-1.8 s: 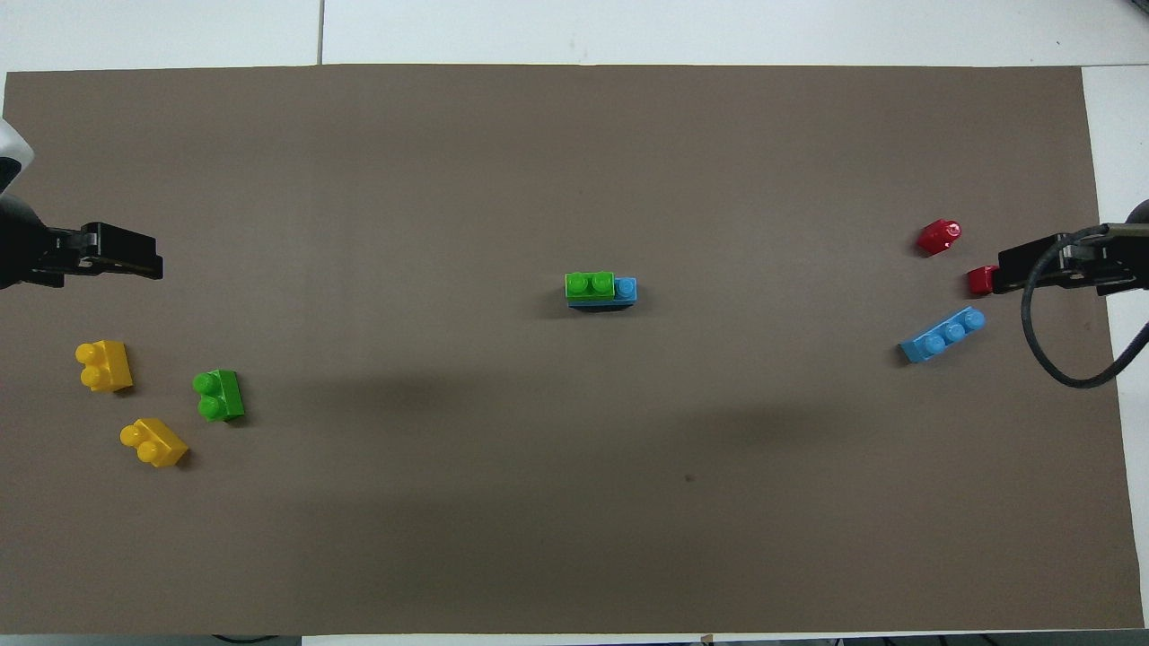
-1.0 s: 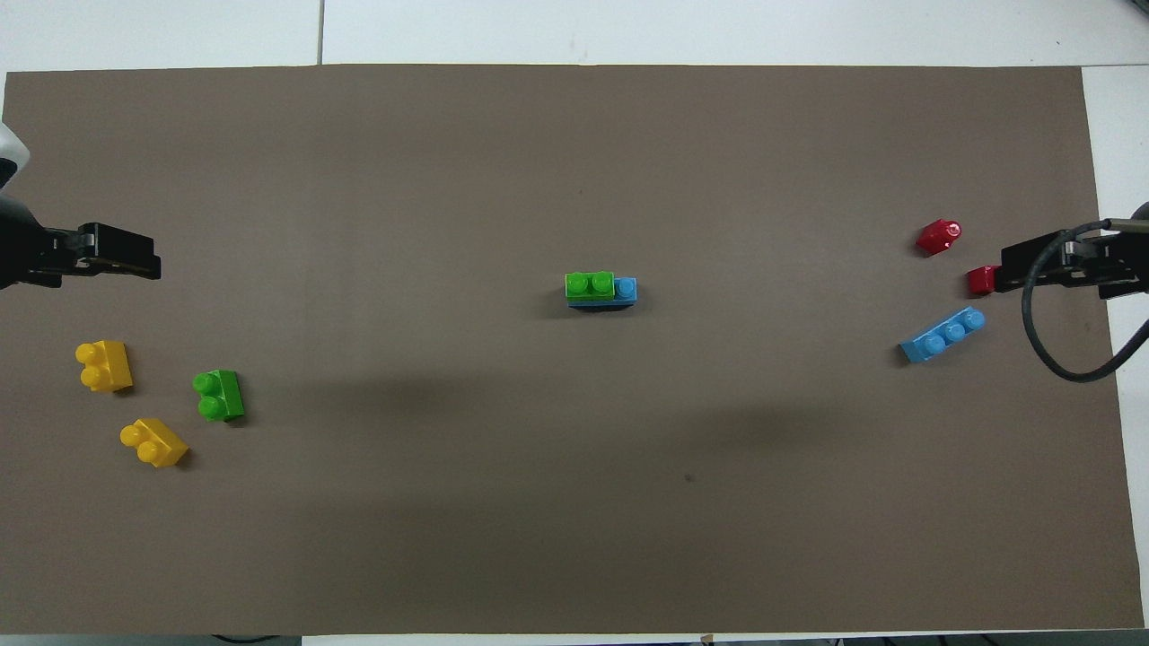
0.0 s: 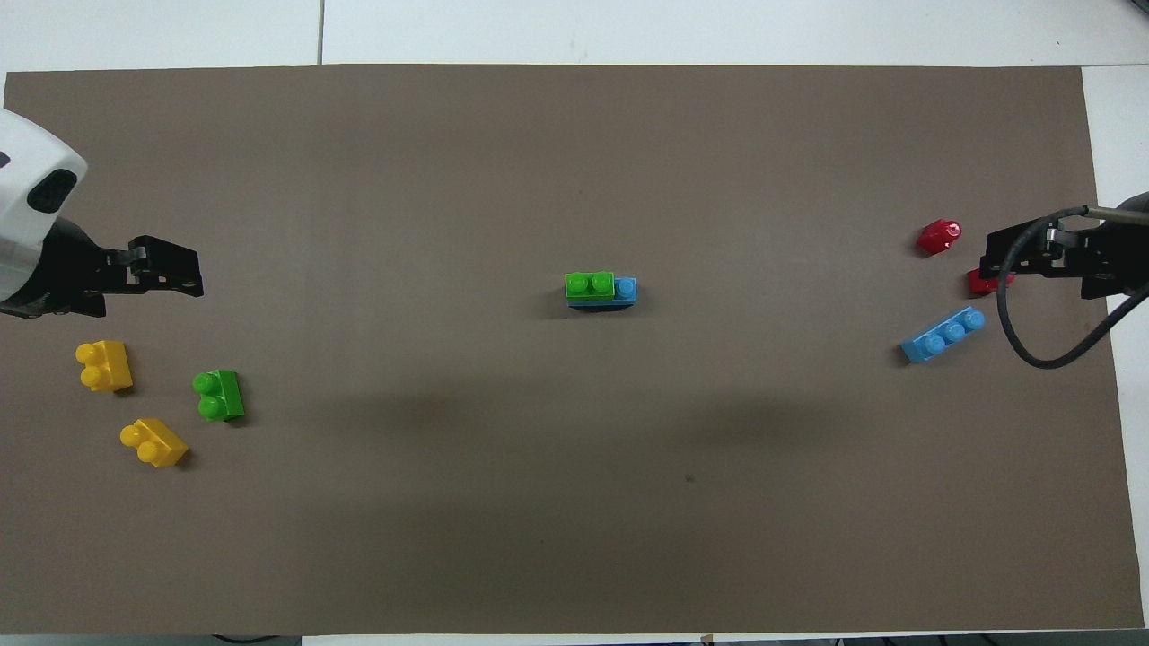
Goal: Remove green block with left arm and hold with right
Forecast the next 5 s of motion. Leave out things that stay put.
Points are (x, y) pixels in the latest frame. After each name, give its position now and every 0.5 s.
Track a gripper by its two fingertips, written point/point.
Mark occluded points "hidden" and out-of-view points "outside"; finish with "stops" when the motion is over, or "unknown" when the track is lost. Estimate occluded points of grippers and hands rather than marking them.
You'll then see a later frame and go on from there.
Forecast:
robot's left gripper: (189, 284)/(96, 302) (251, 290)/(166, 332) (298, 287)/(227, 349) (378, 277)/(359, 363) (452, 288)/(453, 368) (495, 280)/(502, 353) (528, 272)/(534, 342) (548, 260)/(558, 327) (549, 250)/(564, 314) (556, 244)/(571, 309) (569, 246)/(585, 310)
robot's right gripper: (1085, 285)/(988, 268) (1006, 310)/(929, 256) (879, 317)/(838, 240) (792, 301)/(770, 224) (732, 291)/(724, 215) (690, 290)/(686, 217) (669, 293)/(666, 225) (638, 302)/(636, 237) (635, 309)/(635, 246) (618, 314)/(618, 253) (618, 307)/(619, 257)

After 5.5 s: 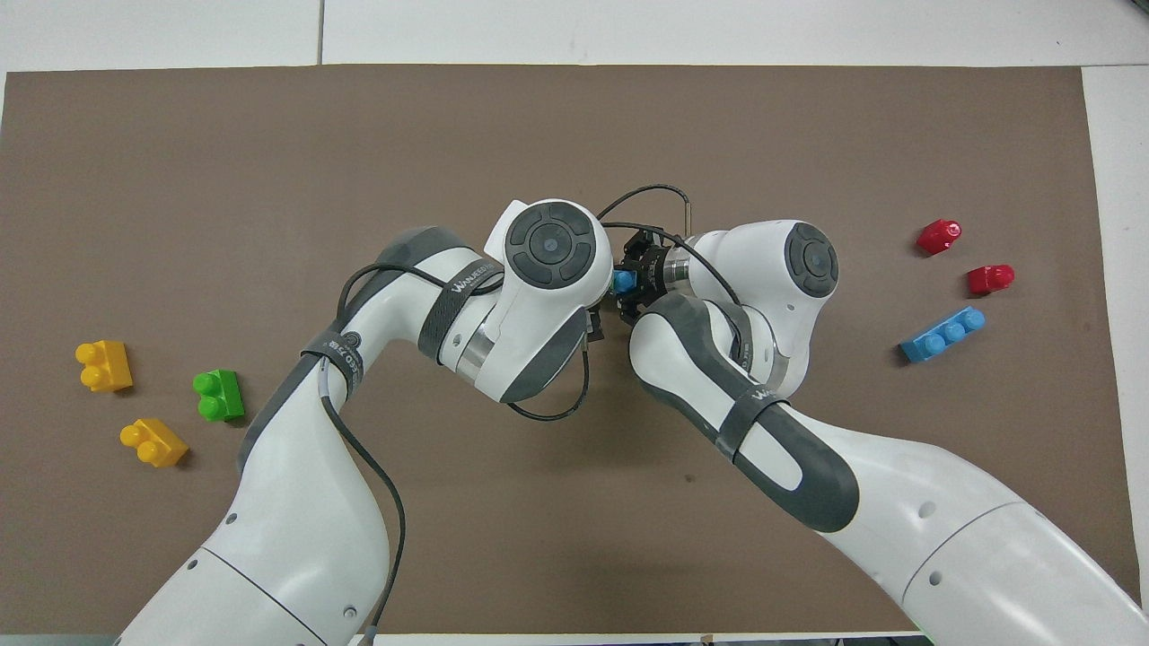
green block: hidden hidden (588, 281) (555, 268) (480, 253) (364, 237) (264, 235) (227, 255) (192, 276) (200, 278) (202, 279)
long blue block: (603, 285) (603, 285) (603, 283) (601, 282) (609, 277) (747, 250) (844, 253) (863, 257) (880, 262) (885, 268) (883, 271)
robot's left gripper: (573, 252)/(588, 315) (571, 255)/(585, 312) (574, 272)/(579, 295) (540, 249)/(547, 275) (447, 242)/(452, 270) (349, 221)/(347, 249) (258, 218)/(247, 244) (204, 243)/(189, 266) (193, 255)/(179, 277) stops
robot's right gripper: (615, 292)/(616, 269) (615, 293)/(615, 269) (615, 292)/(615, 268) (615, 291)/(615, 267) (634, 283)/(632, 259) (757, 253)/(753, 228) (855, 263)/(848, 239) (881, 271)/(874, 248) (886, 270)/(879, 247) (893, 277)/(888, 254) (892, 278)/(887, 255)

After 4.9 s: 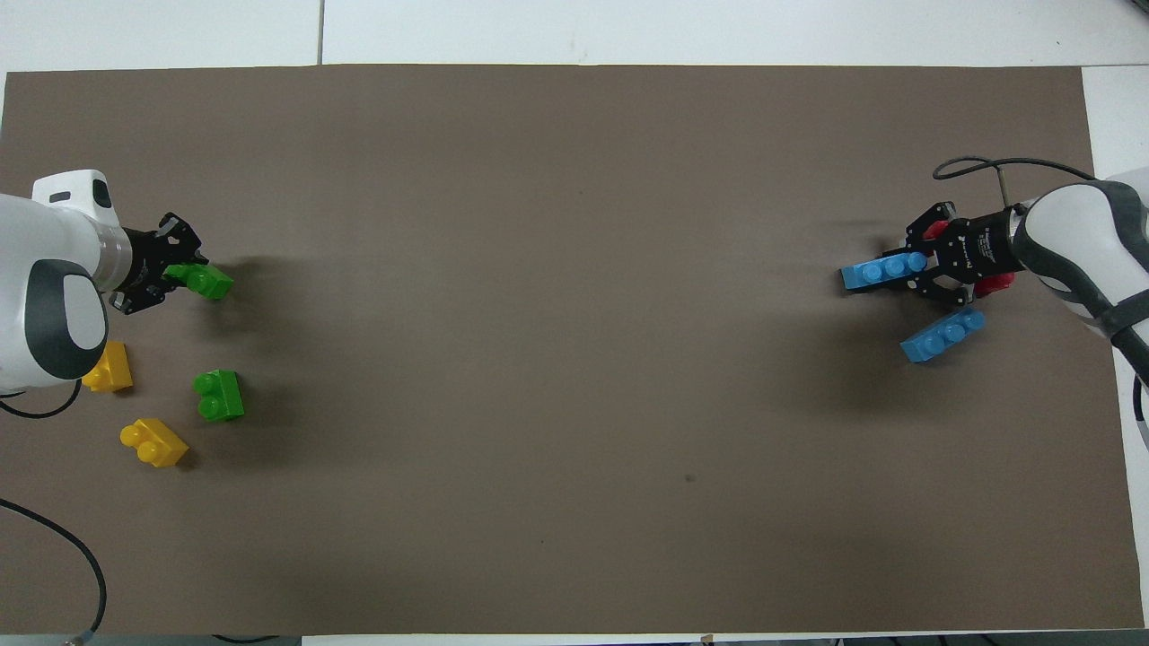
robot's left gripper: (199, 258)/(186, 277) (201, 255)/(188, 274) (206, 238)/(169, 287) (187, 209)/(145, 258) (156, 195)/(88, 229) (153, 220)/(69, 239) (150, 229)/(60, 245) (157, 235)/(63, 250) (156, 274)/(59, 292) (159, 291)/(65, 310) (169, 291)/(75, 308)
robot's right gripper: (892, 278)/(887, 255) (893, 284)/(884, 245) (898, 285)/(886, 236) (920, 264)/(909, 210) (963, 258)/(929, 198) (1021, 262)/(954, 219) (1051, 266)/(960, 262) (1086, 264)/(983, 275) (1086, 271)/(983, 281) (1076, 278)/(975, 286) (1076, 278)/(975, 286)

